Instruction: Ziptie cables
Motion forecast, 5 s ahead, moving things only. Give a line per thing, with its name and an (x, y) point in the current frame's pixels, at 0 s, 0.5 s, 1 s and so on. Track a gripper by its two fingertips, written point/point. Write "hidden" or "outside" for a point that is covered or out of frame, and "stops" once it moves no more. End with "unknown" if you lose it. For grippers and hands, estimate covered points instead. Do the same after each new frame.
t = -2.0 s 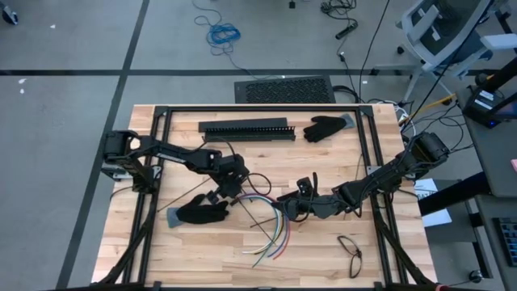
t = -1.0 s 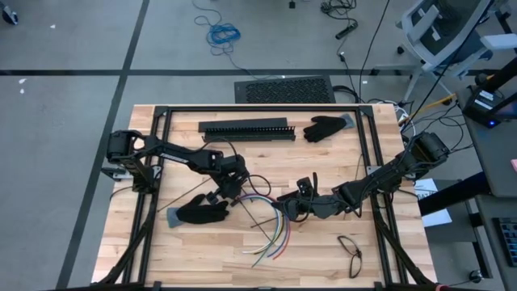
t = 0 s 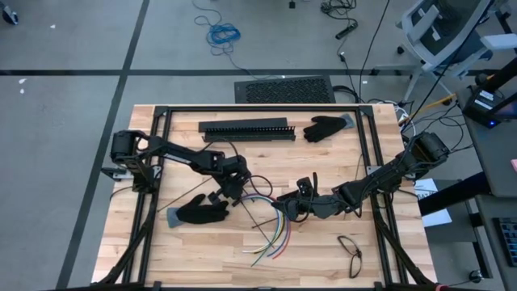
bundle of colored cables: (274, 221) (274, 222) (274, 222) (274, 222) (274, 222) (274, 222) (274, 222) (271, 222) (266, 224) (264, 226) (262, 227)
black zip tie: (288, 214) (288, 214) (288, 214) (288, 214) (288, 214) (288, 214) (288, 214) (284, 215) (278, 218) (274, 221) (273, 223)
robot's right gripper: (272, 202)/(277, 198) (272, 202)/(277, 198) (272, 202)/(277, 198) (272, 202)/(277, 198) (270, 208)/(275, 204) (254, 217)/(259, 215) (251, 204)/(257, 203) (250, 204)/(256, 203) (246, 205)/(253, 205) (240, 214)/(246, 213) (241, 211)/(245, 210)

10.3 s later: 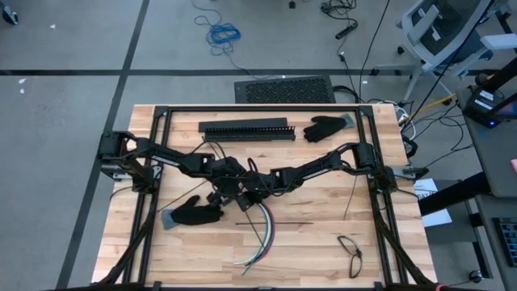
black zip tie: (247, 213) (240, 215) (239, 217) (237, 215) (236, 214) (237, 212) (237, 210) (239, 207) stops
robot's left gripper: (240, 194)/(237, 197) (238, 194)/(238, 194) (239, 194)/(239, 194) (240, 193)/(240, 194) (238, 194)/(238, 194) (240, 191)/(240, 191) stops
robot's right gripper: (240, 200)/(240, 200) (240, 201)/(240, 201) (236, 209)/(236, 209) (249, 197)/(253, 193) (256, 194)/(264, 194) (240, 193)/(245, 196) (236, 196)/(243, 199) (237, 199)/(243, 202) (238, 197)/(242, 199) (240, 194)/(243, 195) (241, 190)/(244, 191)

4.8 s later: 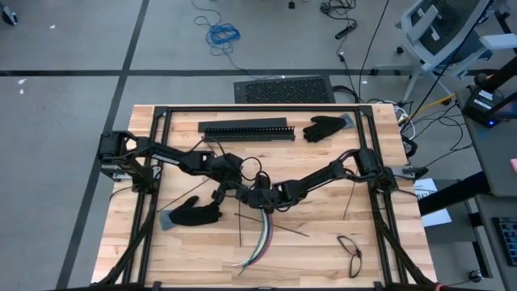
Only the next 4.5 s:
robot's right gripper: (241, 192)/(244, 193) (242, 189)/(244, 190) (243, 189)/(244, 189) (239, 188)/(247, 192) (238, 192)/(243, 195) (233, 192)/(239, 194) (235, 189)/(241, 189) (236, 188)/(240, 189) (239, 191)/(239, 191) (233, 196)/(233, 196)

